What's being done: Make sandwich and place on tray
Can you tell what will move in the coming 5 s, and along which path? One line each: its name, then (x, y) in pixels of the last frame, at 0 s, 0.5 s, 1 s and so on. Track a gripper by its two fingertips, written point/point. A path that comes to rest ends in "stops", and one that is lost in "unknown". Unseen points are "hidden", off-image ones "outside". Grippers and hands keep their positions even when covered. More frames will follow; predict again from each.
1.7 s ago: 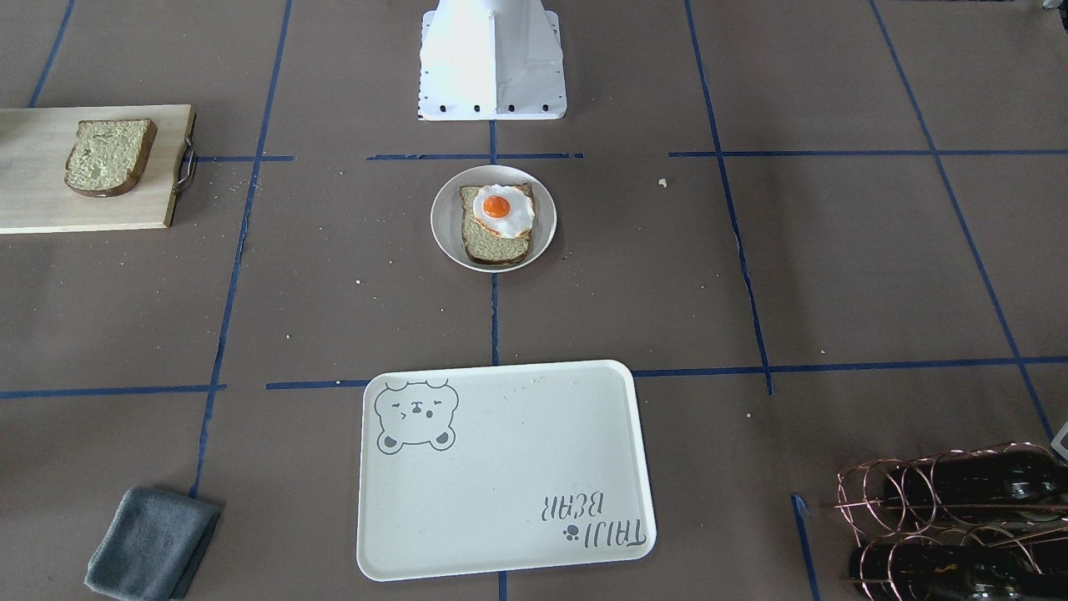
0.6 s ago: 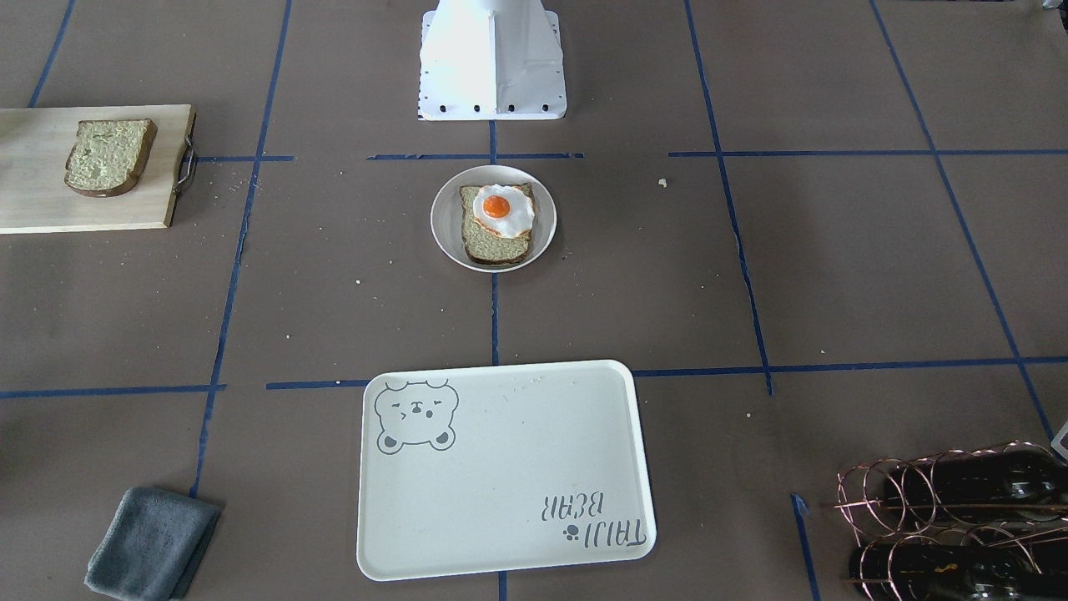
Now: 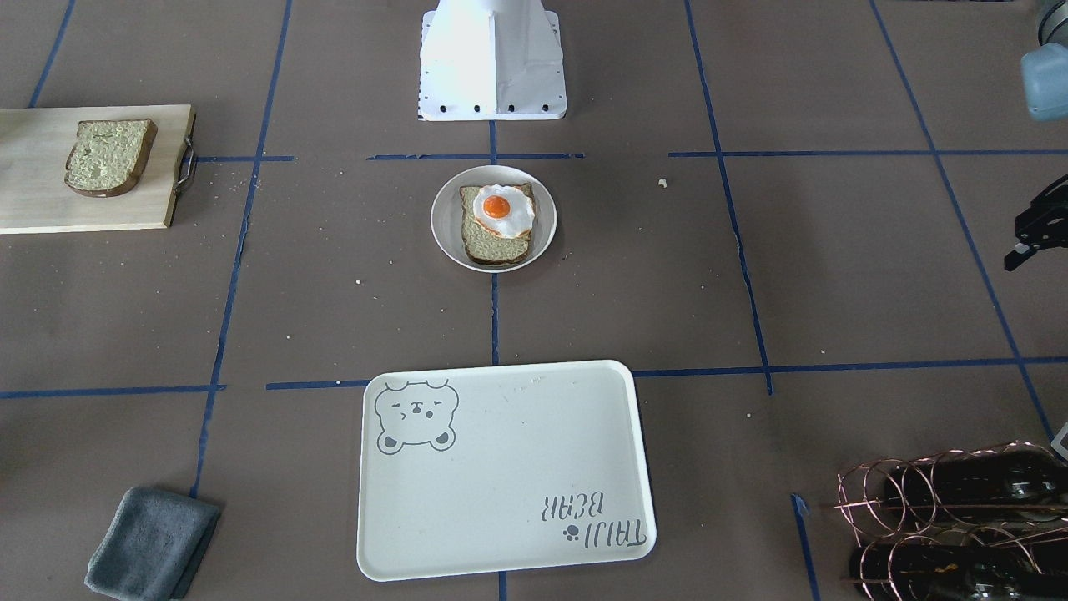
robot's left gripper: outside/(1009, 265) (977, 295)/(908, 267) (943, 291)/(875, 264) (921, 285)/(855, 259) stops
robot's right gripper: outside outside (33, 193)/outside (75, 158)/(22, 161) (83, 152)/(29, 155) (91, 146)/(37, 149) (92, 147)/(51, 149) (89, 148)/(63, 149) (92, 149)/(66, 150) (85, 151)/(78, 151) (90, 151)/(85, 151)

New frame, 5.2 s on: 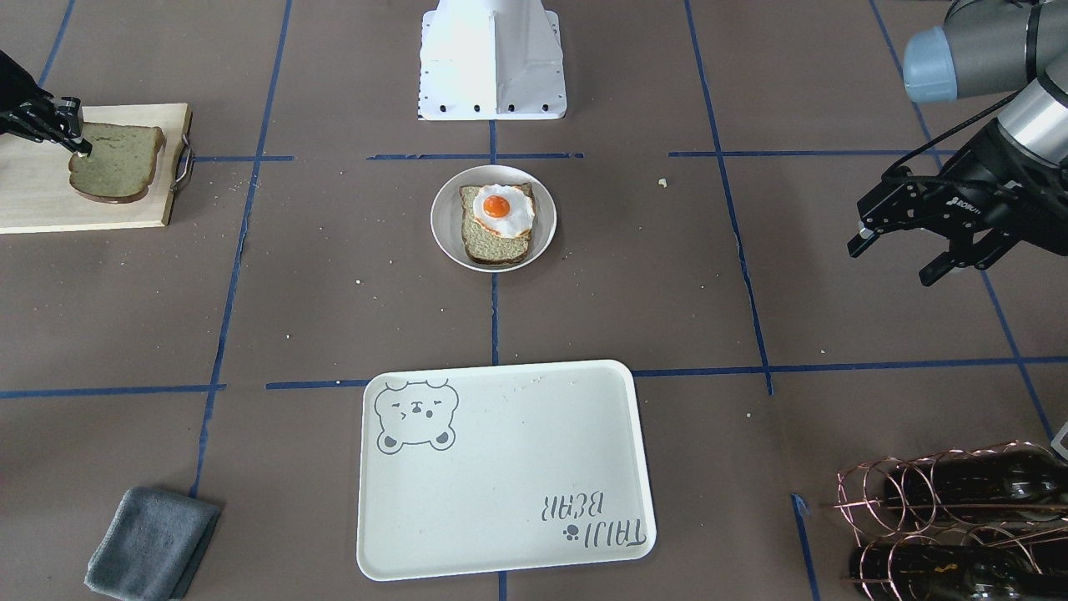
plain bread slice: (117, 162) (151, 196) (222, 219) (369, 219) (459, 212) (489, 210) (496, 216) stops
robot's left gripper: (920, 280)/(853, 253) (919, 280)/(853, 254) (919, 282)/(854, 256) (920, 284)/(855, 258) (921, 283)/(855, 258) (921, 282)/(856, 257) (920, 282)/(856, 257) (899, 280)/(836, 256) (756, 250)/(699, 234) (637, 230)/(586, 221) (598, 229)/(558, 224)
robot's right gripper: (88, 153)/(84, 154) (103, 175)/(99, 176) (187, 227)/(183, 229) (344, 219)/(340, 220) (440, 201)/(436, 202) (469, 204)/(465, 205) (479, 206)/(460, 210) (476, 204)/(423, 211) (401, 238)/(340, 239) (318, 266)/(250, 271) (290, 276)/(221, 280)

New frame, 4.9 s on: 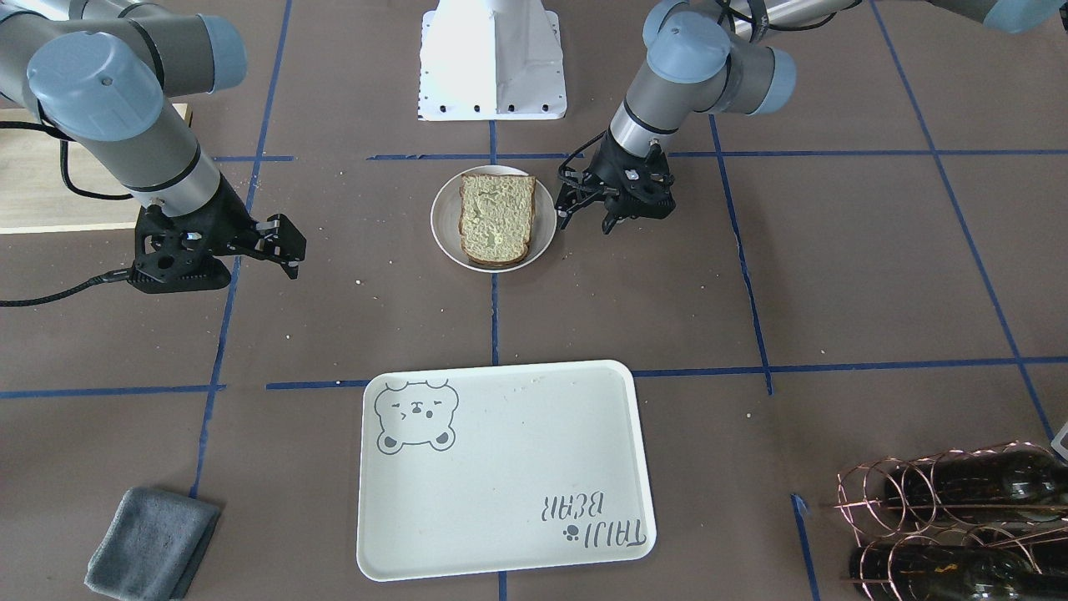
plain bread slice: (497, 217) (497, 217) (497, 217) (497, 217) (496, 223) (492, 238) (491, 257) (508, 343) (526, 434) (529, 474) (526, 479)
round white plate: (494, 219) (494, 219) (494, 219) (494, 219) (492, 224) (486, 238) (482, 257) (498, 344) (515, 437) (519, 476) (517, 479)
egg-topped bread slice: (496, 224) (496, 224) (496, 224) (496, 224) (494, 229) (488, 243) (485, 262) (499, 347) (515, 436) (518, 473) (516, 476)
robot's left gripper: (603, 230)/(561, 225) (576, 219)/(543, 215) (565, 221)/(539, 219) (555, 221)/(545, 220) (554, 222)/(544, 221) (543, 219)/(540, 219) (540, 239)/(538, 239) (542, 321)/(540, 322) (565, 402)/(563, 403) (559, 417)/(558, 419) (589, 388)/(568, 406)
robot's right gripper: (294, 274)/(225, 278) (285, 278)/(215, 282) (285, 278)/(215, 282) (286, 279)/(216, 282) (284, 279)/(214, 283) (283, 278)/(213, 282) (244, 279)/(172, 286) (139, 296)/(61, 309) (47, 310)/outside (25, 313)/outside (20, 313)/outside

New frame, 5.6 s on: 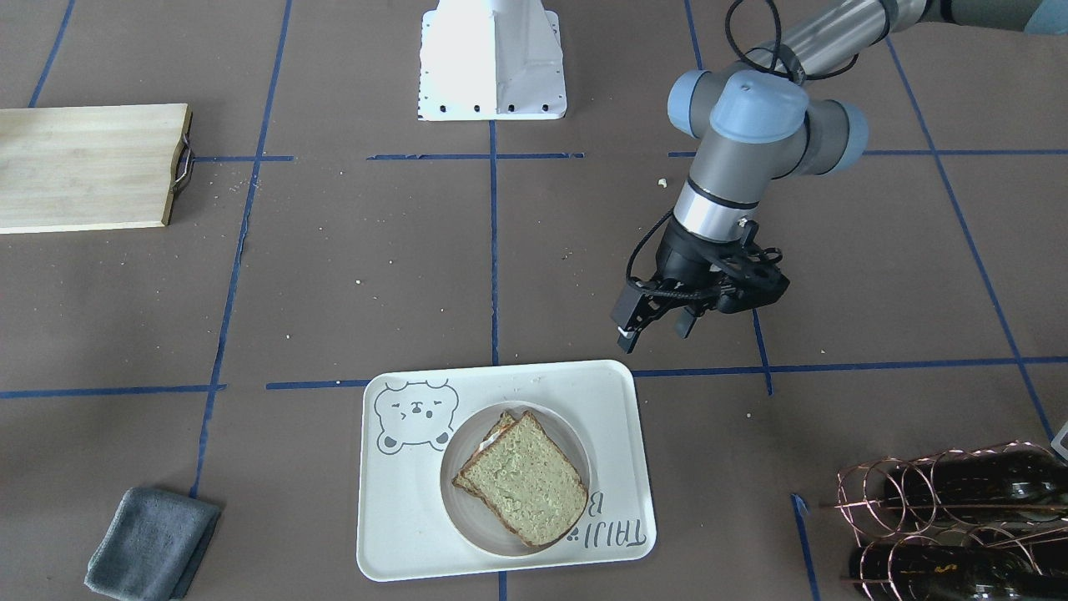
robot's left gripper: (677, 337)/(625, 350) (814, 291)/(747, 291) (1000, 269)/(920, 255) outside/(1052, 213) outside outside stops

